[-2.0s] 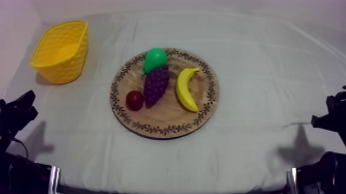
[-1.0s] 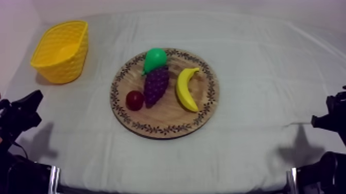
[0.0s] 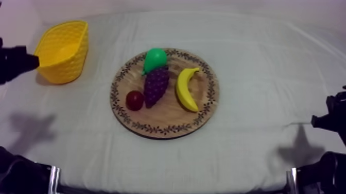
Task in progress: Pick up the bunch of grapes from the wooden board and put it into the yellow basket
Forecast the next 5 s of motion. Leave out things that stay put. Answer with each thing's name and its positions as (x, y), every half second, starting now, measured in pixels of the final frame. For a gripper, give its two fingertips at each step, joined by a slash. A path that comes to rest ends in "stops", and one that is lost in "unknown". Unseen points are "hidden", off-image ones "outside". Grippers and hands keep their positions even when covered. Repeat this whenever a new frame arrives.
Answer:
purple bunch of grapes: (156, 86) (156, 86) (156, 86) (156, 86) (156, 86) (156, 86) (156, 86) (156, 86) (156, 86) (157, 84) (158, 74)
robot's left gripper: (34, 67)/(34, 67) (45, 35)/(45, 35) (100, 38)/(100, 38) (140, 53)/(142, 53) (135, 50)/(162, 54) (128, 52)/(171, 59) (135, 67)/(174, 77) (140, 74)/(175, 84) (136, 79)/(168, 87) (139, 82)/(165, 89) (143, 79)/(166, 86)

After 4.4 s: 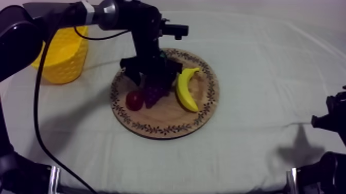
purple bunch of grapes: (157, 86) (158, 76) (159, 67) (147, 55) (116, 41) (85, 27) (63, 21) (50, 21) (59, 33) (67, 54) (67, 56)
robot's left gripper: (137, 81)/(167, 90) (143, 81)/(166, 88) (145, 69)/(170, 77) (144, 44)/(172, 51) (121, 32)/(148, 36) (77, 26)/(100, 25) (43, 25)/(65, 20) (38, 25)/(60, 20) (49, 37)/(70, 33) (46, 49)/(73, 43) (40, 44)/(67, 38)

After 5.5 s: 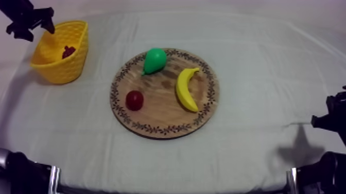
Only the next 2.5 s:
robot's left gripper: (30, 40)/(54, 34) (23, 44)/(33, 41) (19, 55)/(20, 55) (25, 79)/(26, 79) (31, 99)/(31, 99) (32, 97)/(32, 97)

